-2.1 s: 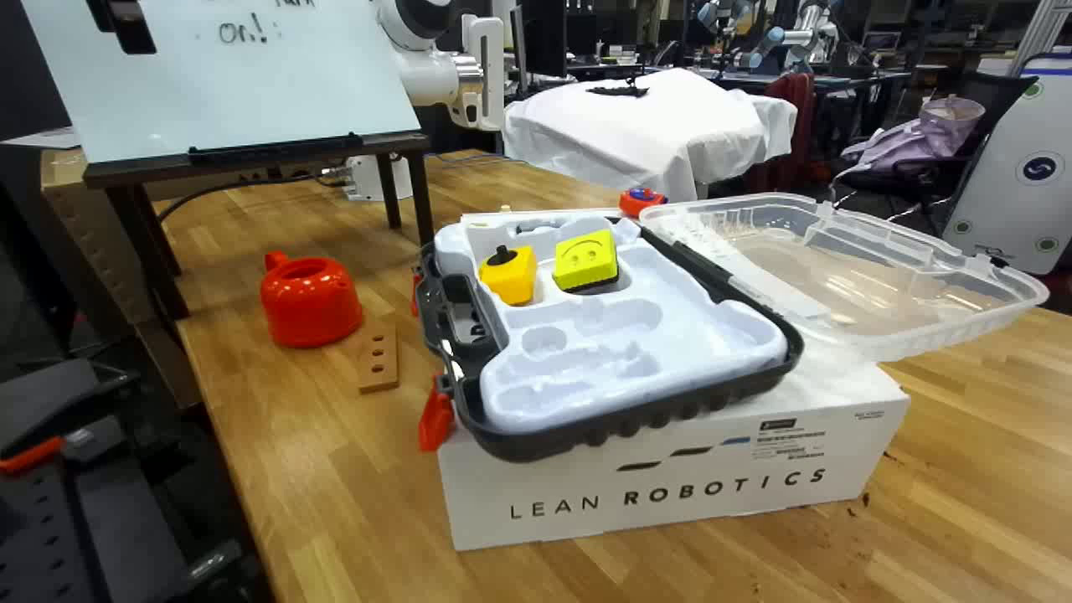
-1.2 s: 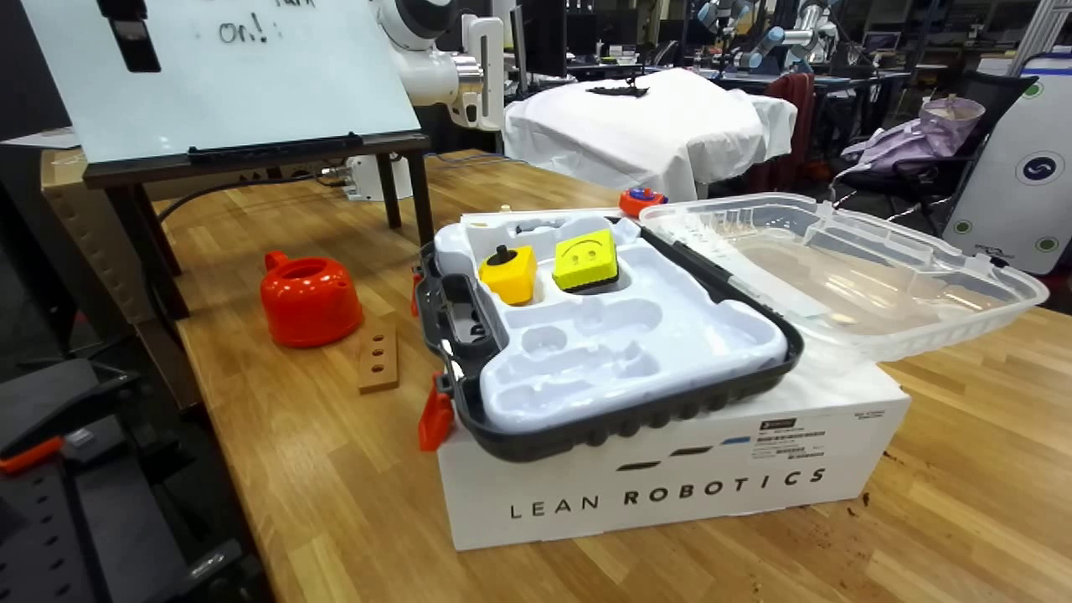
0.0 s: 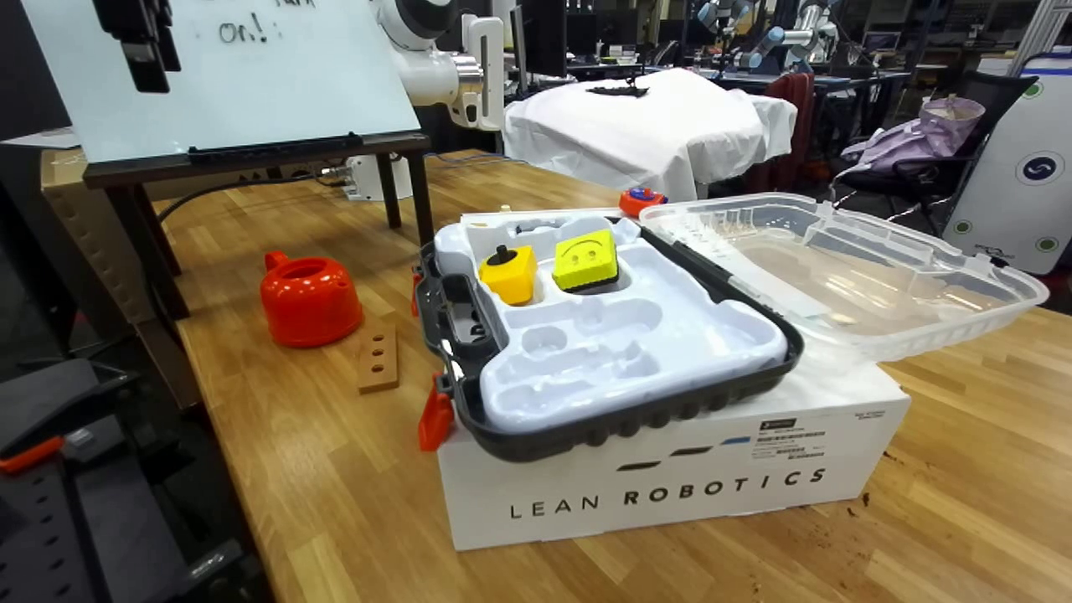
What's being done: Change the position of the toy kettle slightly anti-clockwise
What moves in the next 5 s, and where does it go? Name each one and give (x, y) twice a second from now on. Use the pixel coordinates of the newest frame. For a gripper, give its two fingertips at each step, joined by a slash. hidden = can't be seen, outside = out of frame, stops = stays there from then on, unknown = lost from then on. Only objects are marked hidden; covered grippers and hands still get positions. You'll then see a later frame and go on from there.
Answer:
gripper: (162, 88)/(171, 68) (187, 117)/(213, 94) (210, 122)/(238, 98) (208, 122)/(237, 98) (216, 136)/(256, 107) (253, 157)/(298, 129) (253, 157)/(299, 129) (250, 196)/(308, 174) (252, 213)/(312, 194) (252, 213)/(312, 194) (245, 234)/(309, 217)

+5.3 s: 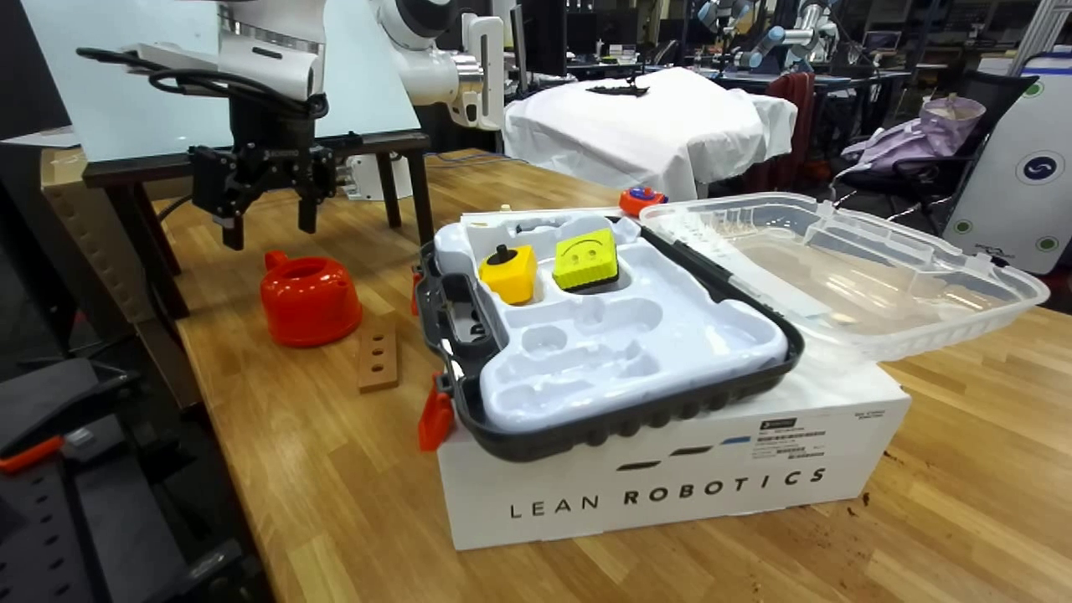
red toy kettle: (310, 301) (310, 301) (310, 301) (310, 301) (310, 301) (311, 295) (314, 291) (317, 288) (290, 271) (253, 267) (241, 271)
gripper: (240, 246)/(305, 230) (236, 249)/(299, 235) (243, 259)/(304, 246) (245, 265)/(306, 253) (250, 267)/(300, 257) (267, 271)/(285, 267) (276, 270)/(286, 268) (273, 268)/(283, 264) (234, 255)/(240, 251) (184, 251)/(187, 245) (177, 252)/(180, 246)

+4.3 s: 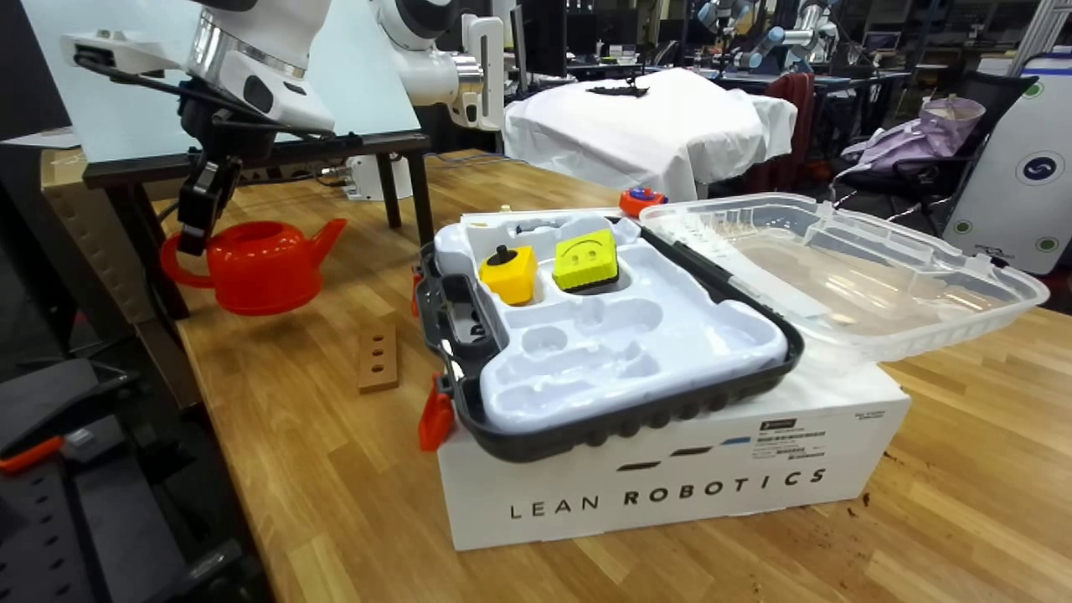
red toy kettle: (258, 266) (244, 269) (236, 273) (228, 277) (218, 285) (212, 289) (238, 294) (275, 292) (310, 286) (345, 279) (361, 278)
gripper: (195, 250)/(198, 245) (177, 252)/(180, 246) (177, 252)/(180, 246) (149, 263)/(148, 257) (154, 273)/(150, 267) (153, 273)/(148, 268) (175, 280)/(168, 275) (238, 282)/(229, 278) (275, 272)/(266, 269) (312, 266)/(304, 262) (339, 266)/(330, 263)

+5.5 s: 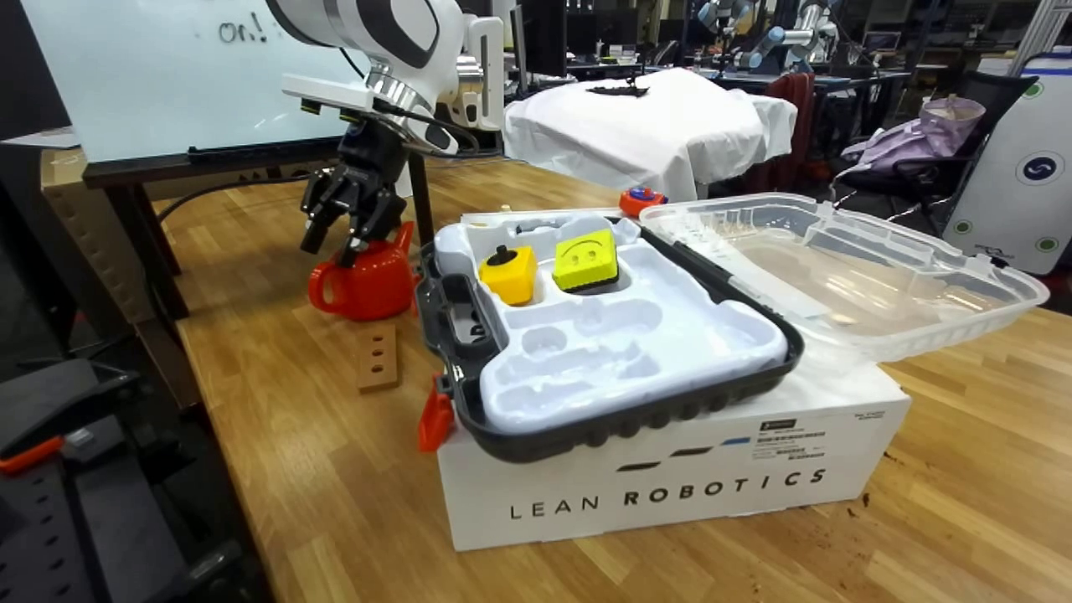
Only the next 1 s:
gripper: (344, 267)/(312, 253) (266, 243)/(227, 213) (103, 228)/(92, 183)

